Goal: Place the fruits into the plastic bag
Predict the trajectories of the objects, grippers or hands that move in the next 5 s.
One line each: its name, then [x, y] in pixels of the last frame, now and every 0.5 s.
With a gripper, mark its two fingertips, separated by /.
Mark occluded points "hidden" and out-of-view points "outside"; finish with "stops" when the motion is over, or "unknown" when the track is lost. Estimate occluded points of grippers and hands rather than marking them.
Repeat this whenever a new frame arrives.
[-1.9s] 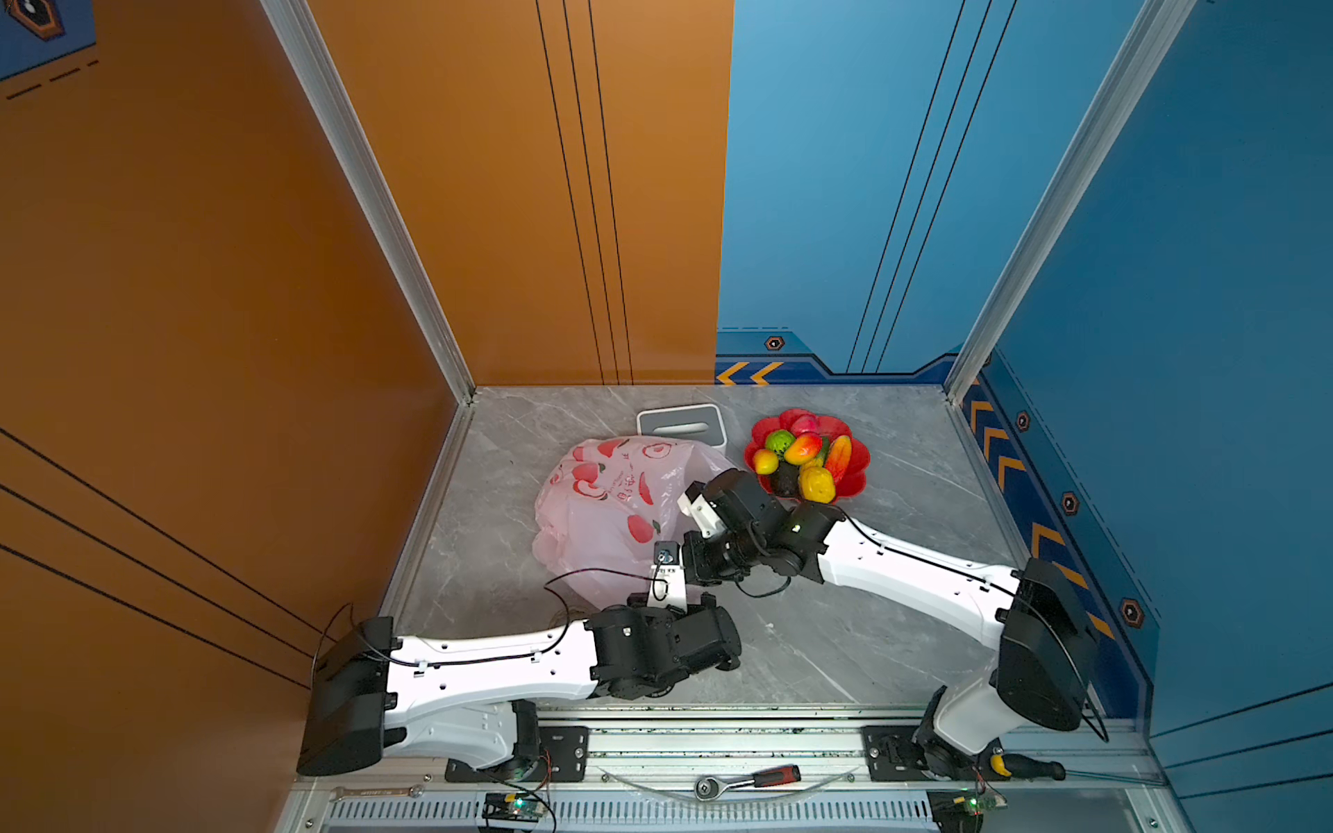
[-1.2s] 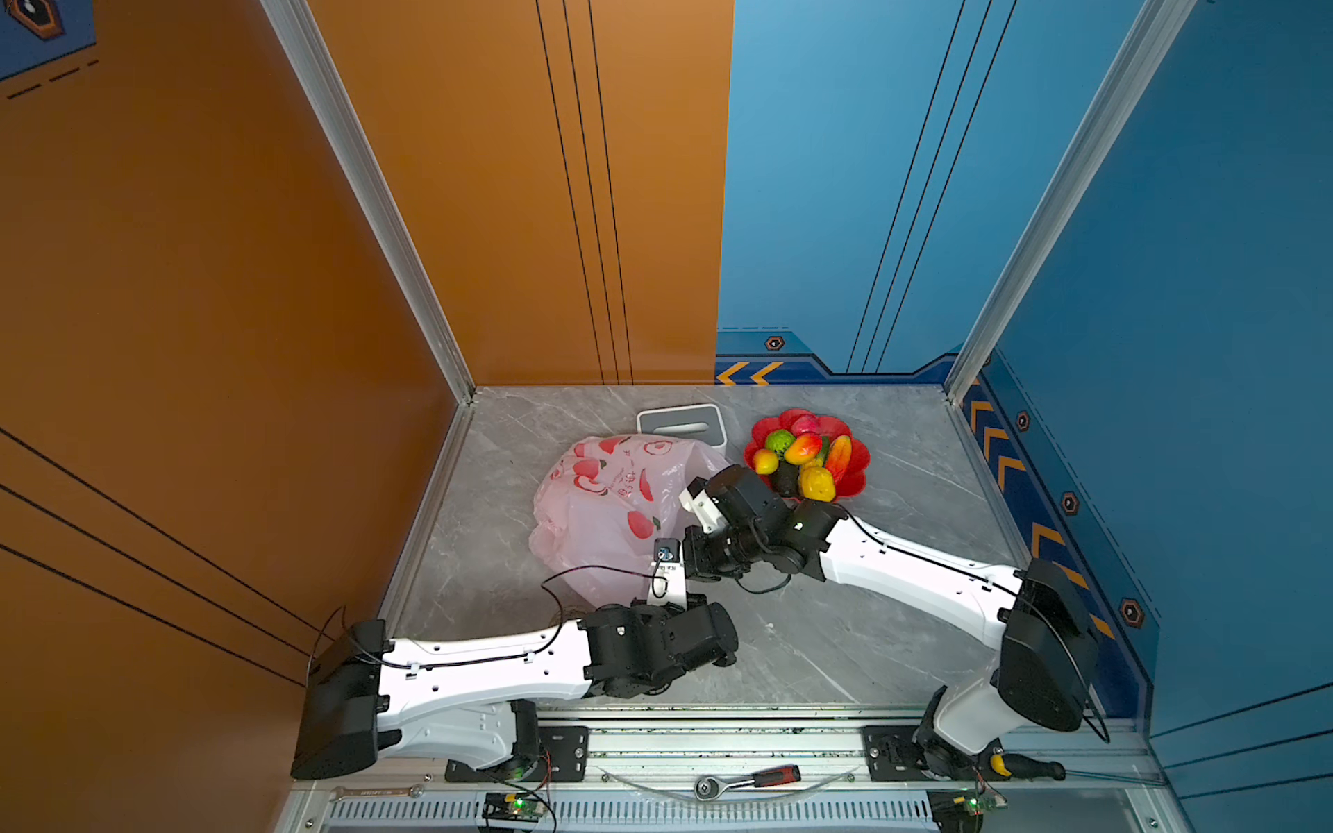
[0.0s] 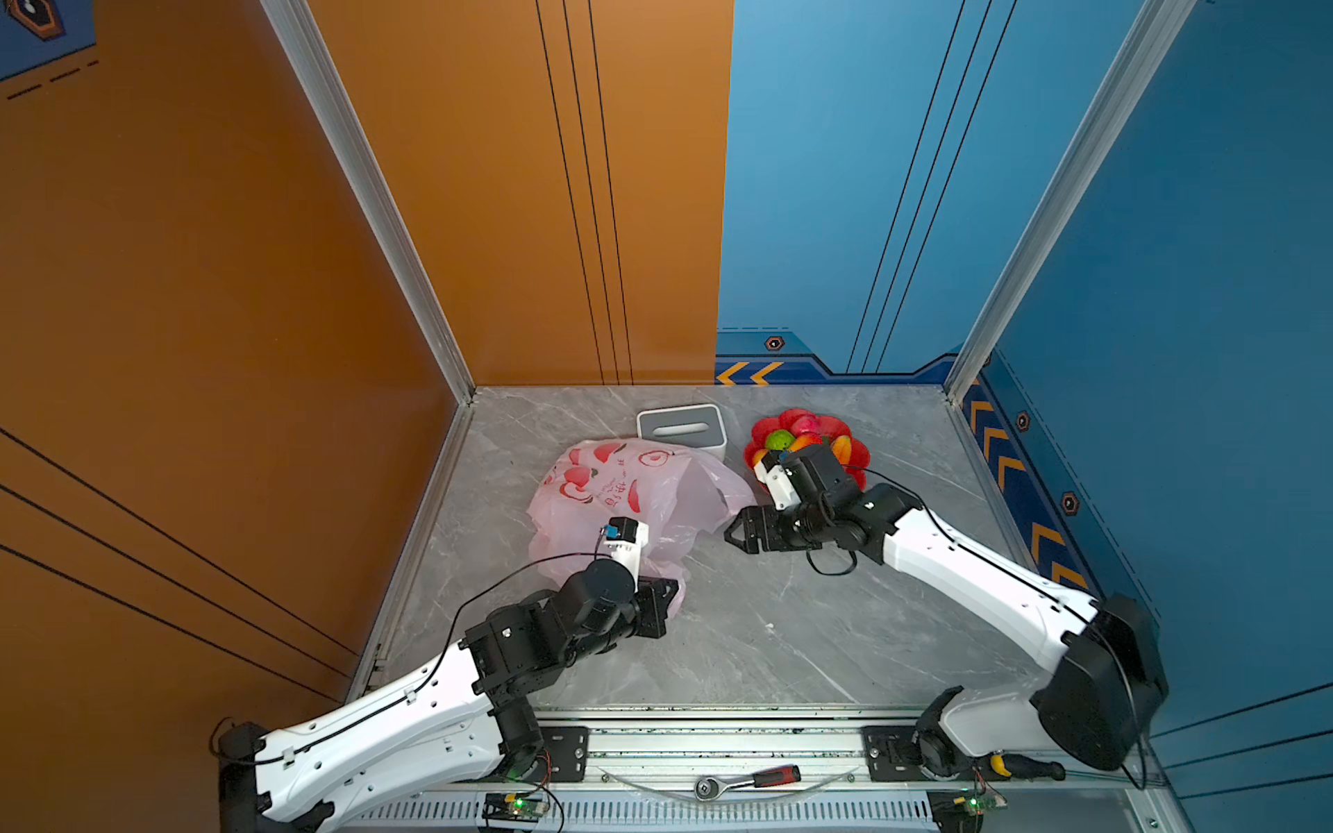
large yellow fruit: hidden hidden [816, 485] [816, 485] [816, 485] [819, 484] [823, 478] [772, 479] [692, 506] hidden hidden
robot's left gripper: [676, 585]/[677, 585] [664, 571]/[665, 571] [679, 558]/[680, 558] [682, 555]/[682, 555] [682, 553]/[683, 553] [682, 553]/[683, 553] [683, 553]/[684, 553] [684, 550]/[685, 550] [690, 542]/[690, 542] stops
robot's right gripper: [729, 536]/[766, 534] [729, 486]/[768, 482] [779, 466]/[830, 468] [792, 485]/[841, 484] [801, 489]/[840, 489] [804, 485]/[833, 486] [823, 467]/[850, 475] [753, 474]/[771, 484] [671, 503]/[687, 515] [648, 493]/[669, 512] [648, 494]/[669, 512]

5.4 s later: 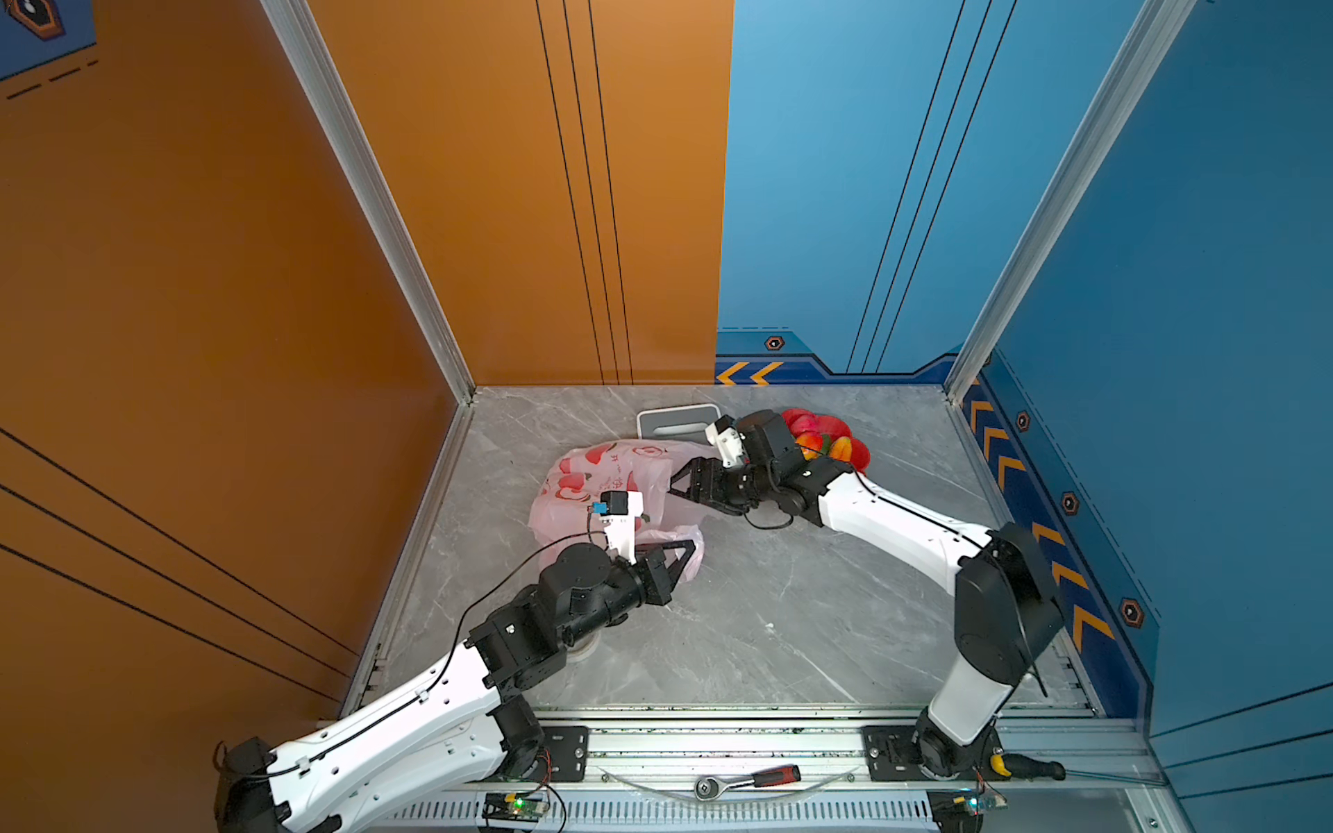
robot's right gripper: [667, 488]/[695, 498] [728, 498]/[770, 502] [816, 443]/[862, 463] [810, 416]/[854, 438] [789, 413]/[832, 432] [784, 431]/[824, 448] [789, 437]/[819, 450] [795, 441]/[815, 450] [807, 438]/[827, 447] [814, 420]/[831, 433] [799, 415]/[811, 428]

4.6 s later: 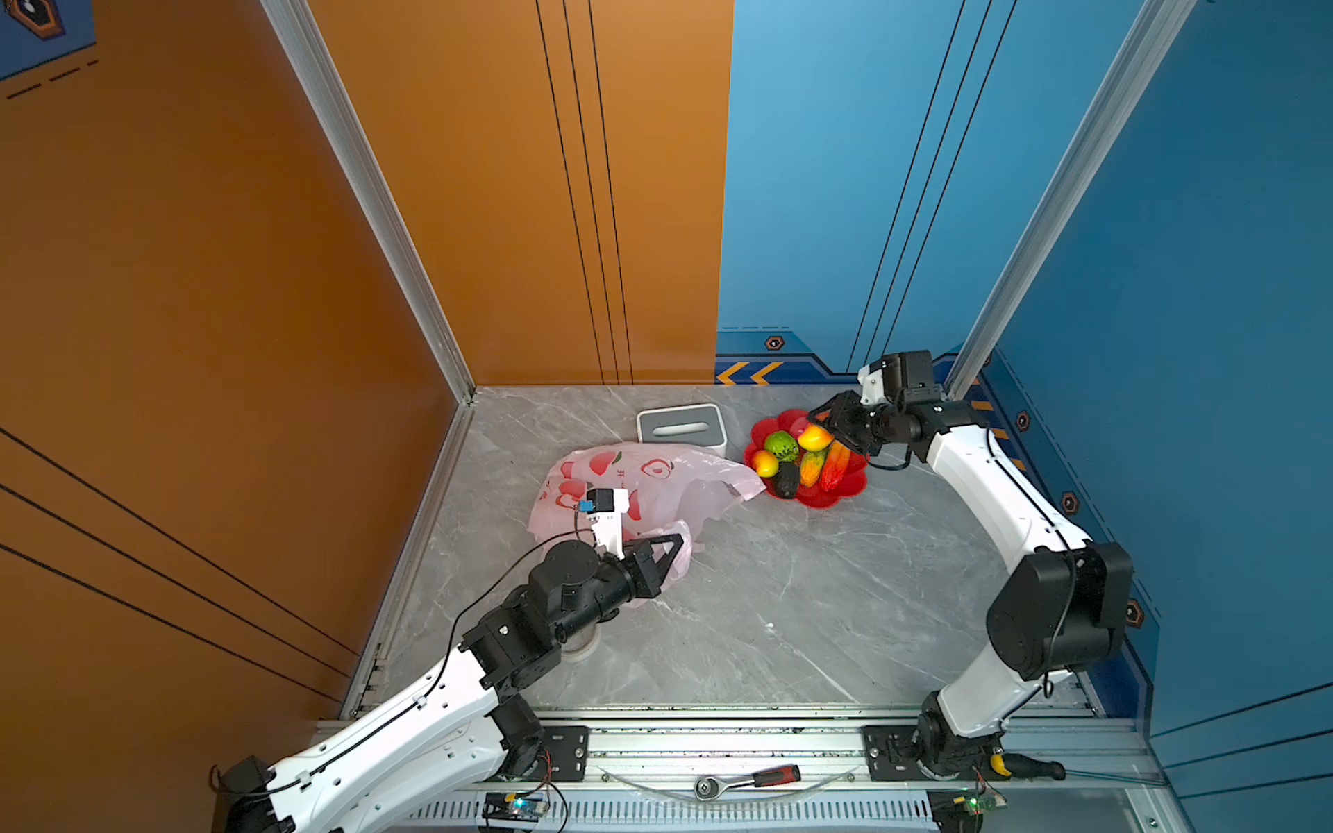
red-yellow mango: [816, 435] [796, 437] [744, 471] [706, 510] [694, 544] [669, 519] hidden hidden hidden hidden hidden
robot's left gripper: [680, 539]/[681, 539] [680, 539]/[681, 539] [682, 540]/[682, 539] [681, 541]/[681, 541] [683, 542]/[683, 542] [695, 542]/[695, 542] [716, 548]/[716, 548] [724, 546]/[724, 546] [723, 547]/[723, 547] [716, 548]/[716, 548] [699, 543]/[699, 543]
robot's right gripper: [812, 418]/[829, 431] [790, 421]/[801, 433] [733, 454]/[745, 463] [695, 495]/[709, 502] [674, 536]/[690, 542] [652, 517]/[667, 525] [647, 502]/[661, 512] [639, 498]/[656, 511] [628, 482]/[657, 506] [629, 490]/[662, 511] [642, 508]/[684, 519]

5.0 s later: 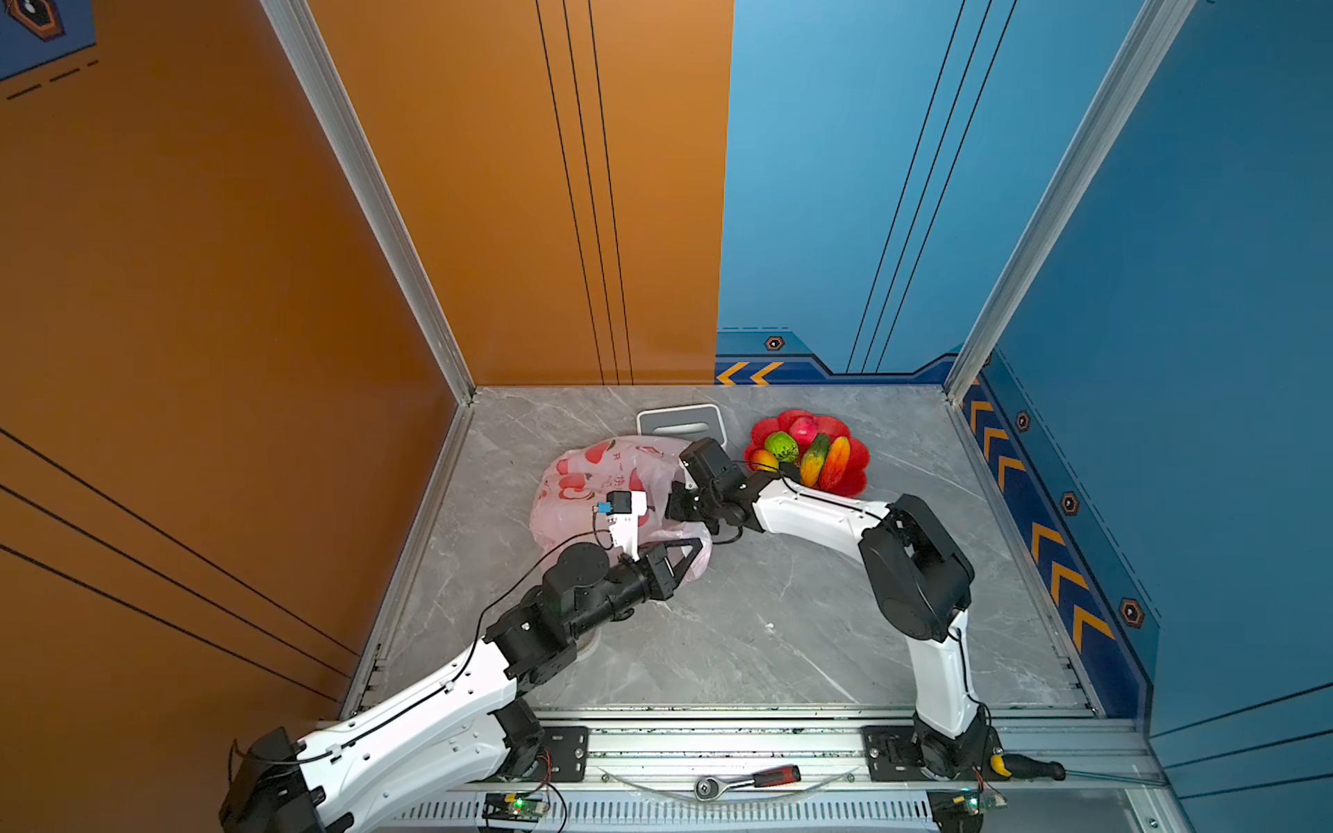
long orange-red fruit: [835, 462] [835, 462] [835, 462] [835, 462] [835, 462] [835, 462] [835, 462] [835, 462] [841, 453] [822, 453] [761, 490]
robot's left gripper: [699, 543]/[700, 543] [691, 548]/[691, 548] [690, 550]/[690, 550] [688, 553]/[689, 553] [683, 554]/[683, 554] stops
robot's right gripper: [641, 508]/[683, 520] [674, 515]/[720, 520] [737, 480]/[785, 489] [802, 464]/[848, 480] [809, 463]/[846, 475] [818, 468]/[850, 479] [821, 472]/[847, 481] [824, 477]/[841, 483] [832, 460]/[849, 465] [822, 468]/[838, 474] [745, 504]/[755, 507]

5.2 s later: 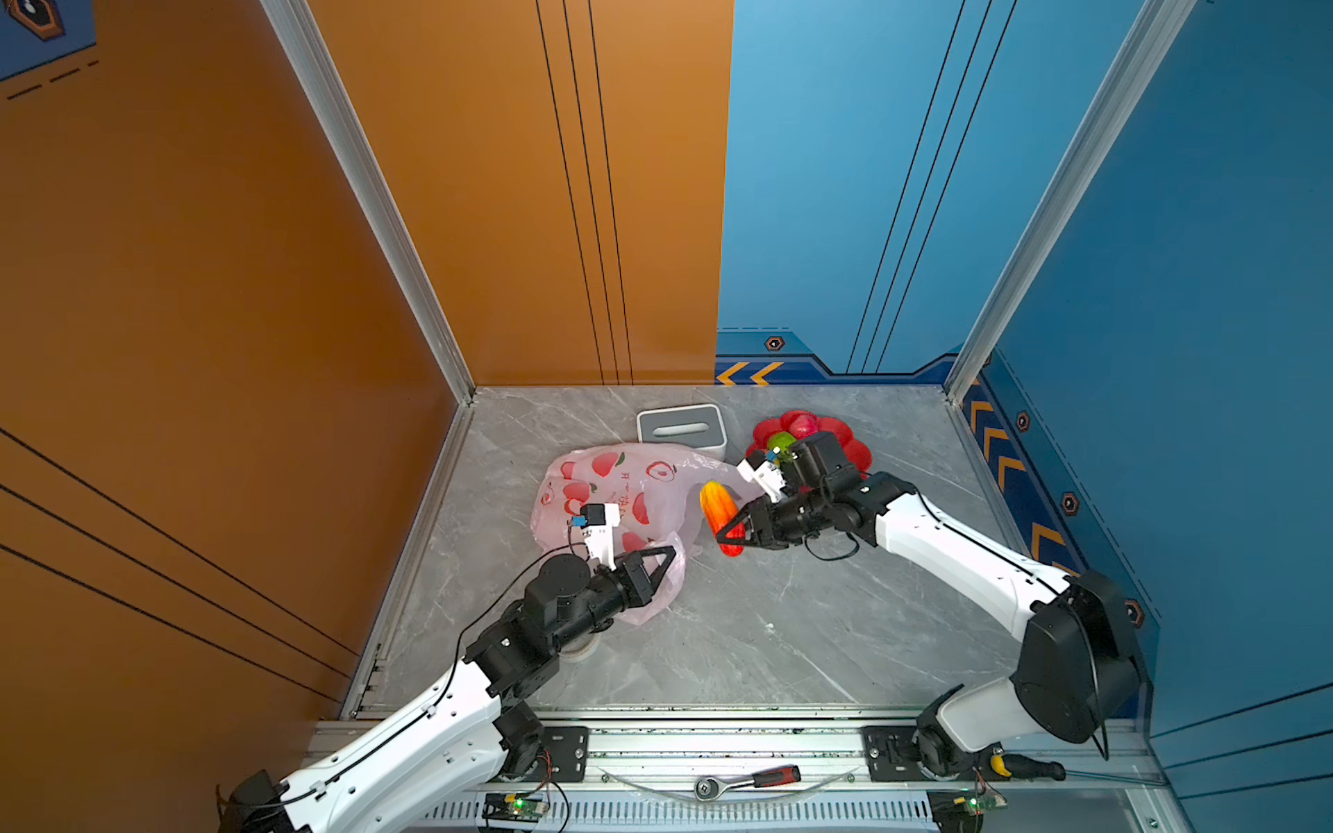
long orange-red fruit: [723, 519] [696, 532] [672, 537] [660, 506] hidden hidden hidden hidden hidden hidden hidden
robot's right gripper: [721, 539]/[731, 540] [699, 584]/[711, 583] [672, 556]/[685, 556] [659, 518]/[672, 522] [650, 499]/[668, 509] [645, 493]/[667, 504] [672, 509]/[700, 516] [727, 500]/[763, 503] [820, 450]/[864, 470] [795, 455]/[838, 473] [795, 458]/[834, 471]

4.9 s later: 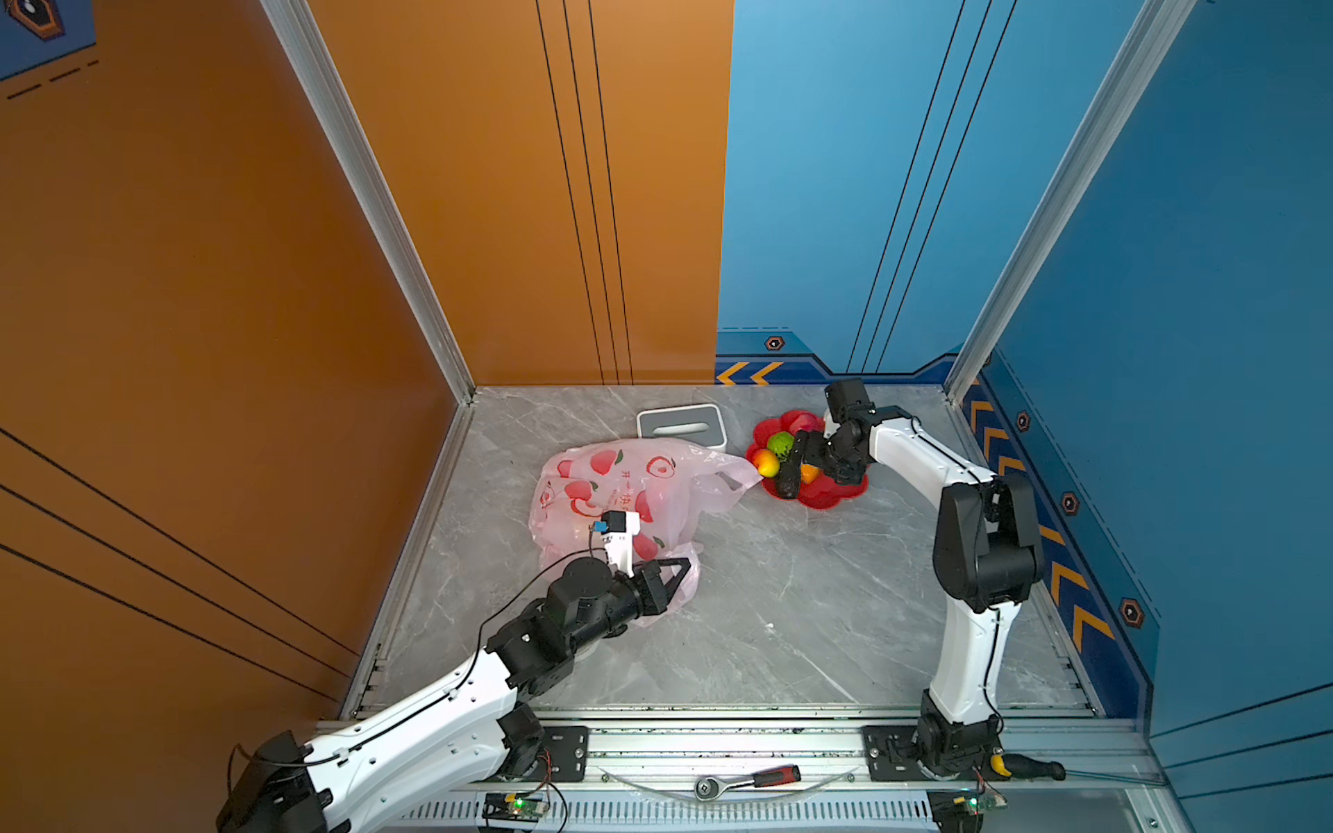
green-orange papaya: [812, 458] [812, 458] [812, 458] [815, 458] [820, 459] [830, 459] [800, 478] [744, 521] [705, 555] [684, 541] [669, 521]
robot's right gripper: [791, 461]/[832, 475] [801, 460]/[833, 472] [802, 461]/[830, 471] [806, 463]/[827, 470] [811, 466]/[828, 472] [821, 463]/[839, 469] [803, 479]/[819, 486] [723, 534]/[737, 534] [700, 580]/[715, 578] [671, 552]/[685, 551] [637, 529]/[652, 532]

